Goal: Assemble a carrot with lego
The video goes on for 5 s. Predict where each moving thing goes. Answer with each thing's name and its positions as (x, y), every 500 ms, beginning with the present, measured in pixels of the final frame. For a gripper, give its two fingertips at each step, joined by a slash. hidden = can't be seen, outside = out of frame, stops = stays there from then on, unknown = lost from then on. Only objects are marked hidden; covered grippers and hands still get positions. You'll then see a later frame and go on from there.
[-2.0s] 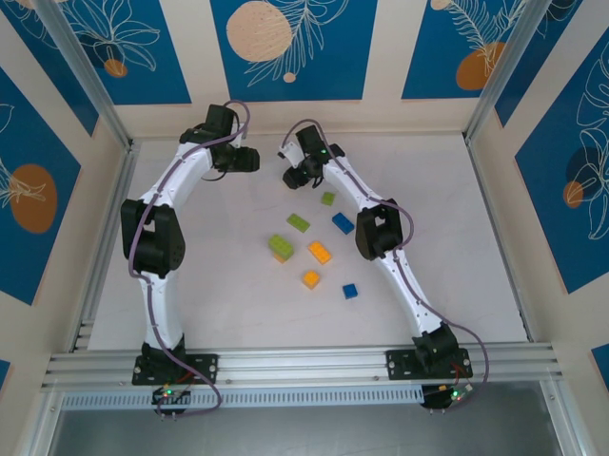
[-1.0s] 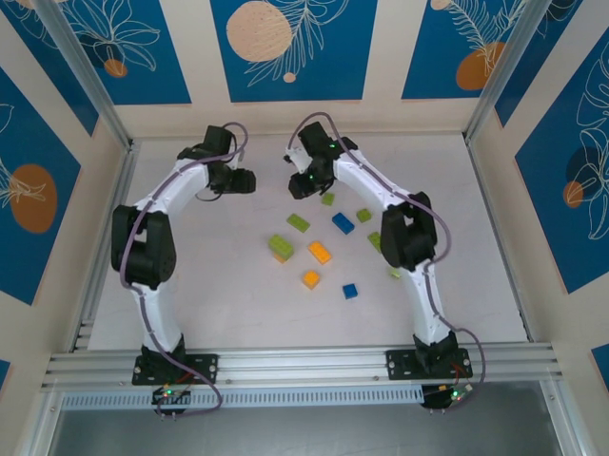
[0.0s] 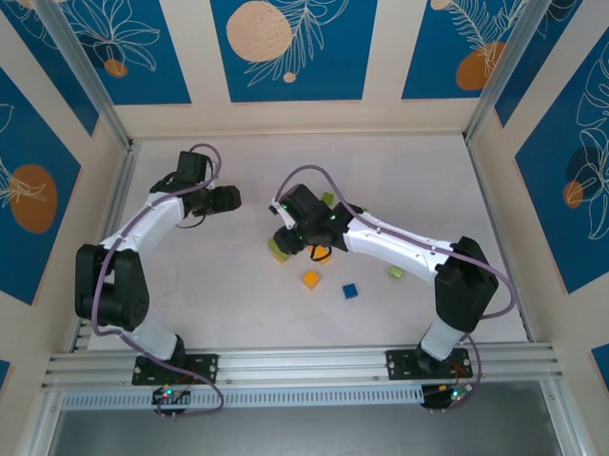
green and orange lego stack: (281, 249) (281, 249) (281, 249) (281, 249) (283, 249) (284, 250) (284, 251) (284, 251) (279, 250) (270, 250) (268, 250)
robot's right gripper: (282, 240)/(290, 235) (281, 243)/(288, 238) (282, 244)/(289, 239) (281, 246)/(289, 240) (281, 246)/(289, 240) (282, 248)/(290, 243) (283, 249)/(291, 244) (283, 249)/(291, 244) (280, 249)/(286, 243) (269, 248)/(274, 241) (268, 256)/(279, 243)

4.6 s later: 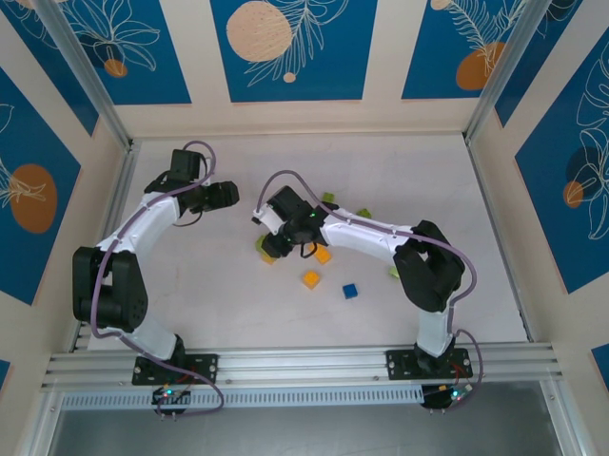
long green lego brick: hidden hidden hidden (299, 222) (299, 222) (299, 222) (299, 222) (298, 222) hidden hidden (269, 240)
robot's right gripper: (268, 248)/(274, 241) (268, 257)/(280, 242) (275, 229)/(291, 212) (295, 228)/(310, 215) (291, 225)/(304, 211) (292, 226)/(303, 214) (294, 227)/(303, 217) (296, 225)/(302, 219) (281, 227)/(286, 220) (267, 238)/(272, 230) (266, 242)/(271, 235)

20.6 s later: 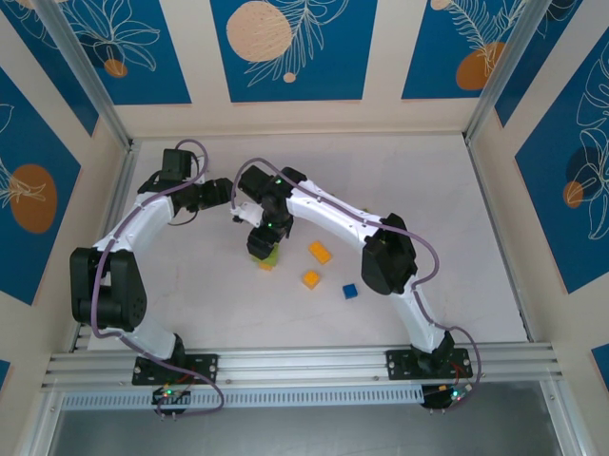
robot's right gripper: (260, 255)/(270, 239) (261, 237)/(266, 230) (267, 235)/(270, 232) (267, 241)/(270, 238) (266, 244)/(269, 241) (264, 248)/(266, 245) (263, 249)/(266, 246) (267, 255)/(269, 252) (263, 251)/(266, 247) stops

